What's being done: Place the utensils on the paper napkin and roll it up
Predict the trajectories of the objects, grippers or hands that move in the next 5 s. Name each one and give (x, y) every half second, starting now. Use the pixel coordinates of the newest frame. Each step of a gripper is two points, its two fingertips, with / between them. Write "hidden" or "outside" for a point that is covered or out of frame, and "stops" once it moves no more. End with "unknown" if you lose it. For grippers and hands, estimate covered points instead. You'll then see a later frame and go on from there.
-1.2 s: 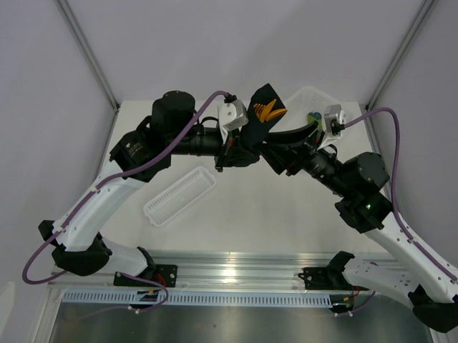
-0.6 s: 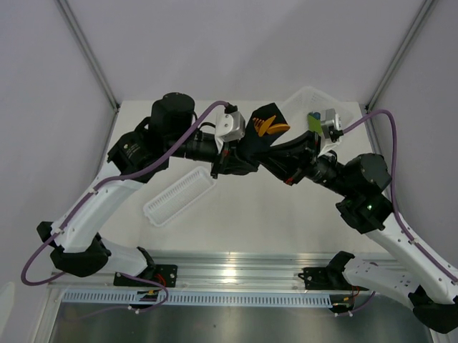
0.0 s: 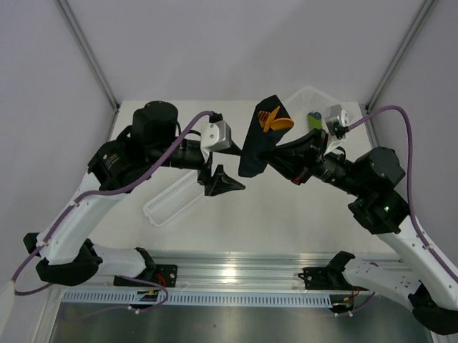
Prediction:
dark napkin roll with orange utensils: (263, 136) (295, 80) (300, 100) (292, 125) (293, 135) (294, 138) (298, 137) stops
robot's left gripper: (244, 155)/(246, 186) (197, 144)/(214, 169) (210, 127)/(225, 143) (211, 136)/(225, 150) (211, 140)/(224, 152) (211, 136)/(225, 149) (211, 134)/(225, 146) (212, 134)/(225, 146) (212, 134)/(225, 146) (200, 126)/(217, 137) (154, 129)/(176, 135)
robot's right gripper: (260, 151)/(260, 150) (289, 89)/(290, 89) (302, 105)/(302, 106) (293, 131)/(293, 131) (293, 141)/(293, 141) (295, 144)/(295, 144) (300, 141)/(304, 142) (302, 139)/(308, 142) (305, 134)/(312, 137) (311, 105)/(332, 111) (358, 115)/(382, 125)

